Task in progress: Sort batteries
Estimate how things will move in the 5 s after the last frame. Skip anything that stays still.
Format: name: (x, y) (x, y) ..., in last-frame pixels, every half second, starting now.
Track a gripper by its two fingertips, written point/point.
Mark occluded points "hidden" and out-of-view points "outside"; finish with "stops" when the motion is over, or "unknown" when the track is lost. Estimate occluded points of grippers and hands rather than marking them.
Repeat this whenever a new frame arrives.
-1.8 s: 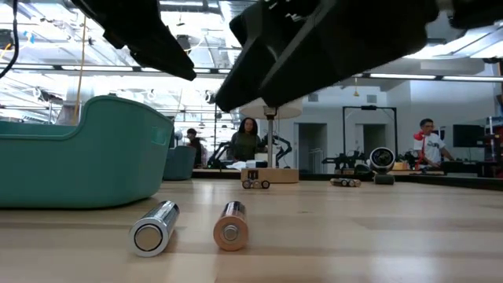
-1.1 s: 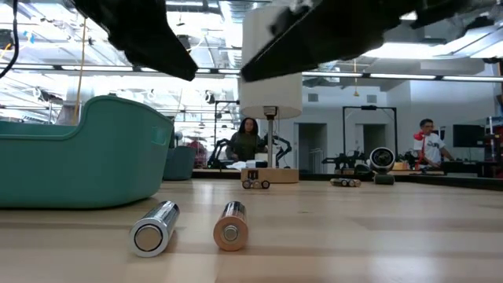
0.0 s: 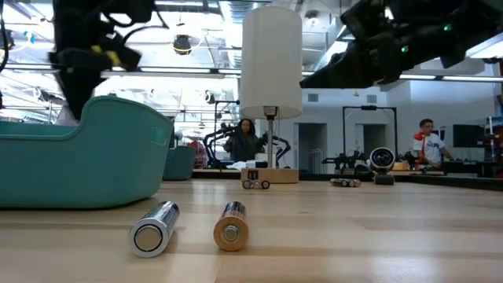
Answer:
robot's left gripper: (75, 118)/(78, 121) (20, 113)/(12, 117) outside outside (2, 141)/outside (63, 137)/(60, 140) (139, 145)/(149, 145) (137, 164)/(149, 167) (143, 165)/(157, 167) (136, 165)/(151, 168) (137, 171)/(152, 174)

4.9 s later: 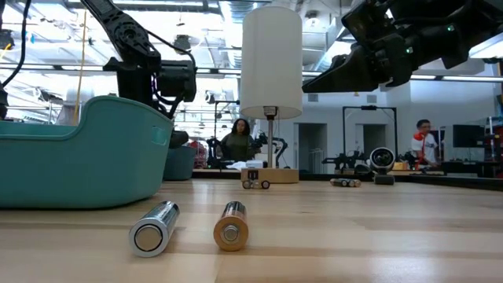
silver battery: hidden hidden hidden hidden hidden (174, 102) (157, 70) (99, 84) hidden hidden hidden
copper and black battery: hidden hidden (180, 179) (191, 179) (200, 180) (199, 180) (192, 179) stops
robot's left gripper: (137, 171)/(152, 174) (137, 172)/(152, 175) (141, 178)/(155, 180) (147, 181)/(153, 181) (149, 178)/(152, 179) (165, 139)/(168, 139) (161, 64)/(161, 61) (99, 81)/(97, 76) (80, 121)/(71, 103) (151, 84)/(156, 74) (157, 87)/(166, 82)
robot's right gripper: (308, 90)/(303, 91) (308, 90)/(303, 91) (308, 90)/(303, 91) (308, 90)/(303, 91) (308, 90)/(303, 91) (308, 92)/(303, 92) (308, 91)/(302, 91) (305, 85)/(300, 86) (301, 87)/(298, 89) (291, 84)/(293, 89) (264, 73)/(268, 79)

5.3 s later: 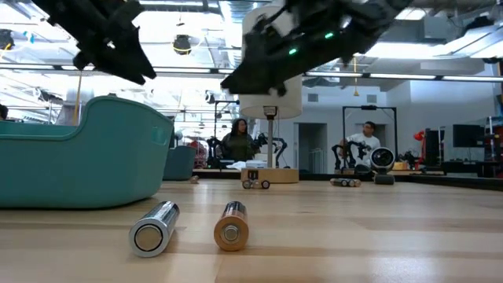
robot's left gripper: (147, 81)/(156, 76) (126, 71)/(133, 63) (115, 78)/(121, 69) stops
robot's right gripper: (219, 90)/(227, 95) (182, 142)/(195, 145) (186, 162)/(202, 163) (192, 175)/(208, 175) (185, 170)/(201, 171) (183, 169)/(201, 170) (178, 168)/(197, 169) (175, 166)/(194, 167) (177, 167)/(196, 168) stops

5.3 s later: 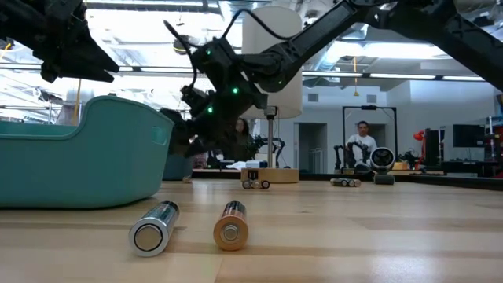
copper and black battery: (186, 179) (186, 179) (186, 179) (189, 179) (193, 179) (196, 178) (200, 179) (199, 180) (197, 178) (192, 162) (180, 128)
robot's left gripper: (115, 78)/(120, 69) (116, 76)/(121, 68) (122, 65)/(126, 57) stops
robot's right gripper: (166, 154)/(186, 156) (135, 63)/(155, 71) (137, 75)/(155, 84) (168, 135)/(187, 139) (173, 167)/(192, 169) (174, 175)/(192, 175) (181, 187)/(197, 183) (190, 192)/(197, 190) (191, 189)/(193, 189) (172, 160)/(175, 161) (156, 108)/(158, 110)

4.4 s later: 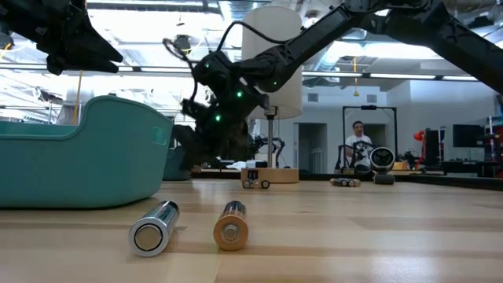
copper and black battery: (194, 168) (182, 135) (177, 110) (177, 98) (174, 90) hidden hidden hidden hidden hidden hidden
robot's right gripper: (181, 169)/(183, 168) (151, 114)/(153, 115) (171, 102)/(173, 103) (167, 94)/(170, 95) (154, 84)/(157, 86) (153, 119)/(156, 120) (156, 122)/(161, 125) (144, 105)/(160, 110) (134, 100)/(148, 104) (130, 109)/(145, 112) (126, 134)/(139, 136)

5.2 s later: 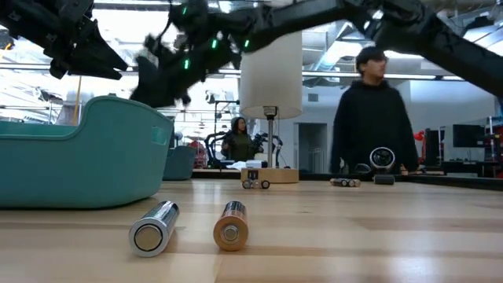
robot's left gripper: (123, 75)/(128, 67) (122, 76)/(128, 69) (129, 88)/(135, 82) (139, 105)/(148, 101) (156, 102)/(164, 100) (162, 104)/(169, 102) stops
robot's right gripper: (123, 107)/(135, 111) (196, 68)/(204, 77) (283, 92)/(288, 98) (335, 137)/(338, 138) (338, 163)/(340, 162) (293, 160)/(295, 159) (262, 174)/(270, 174) stops

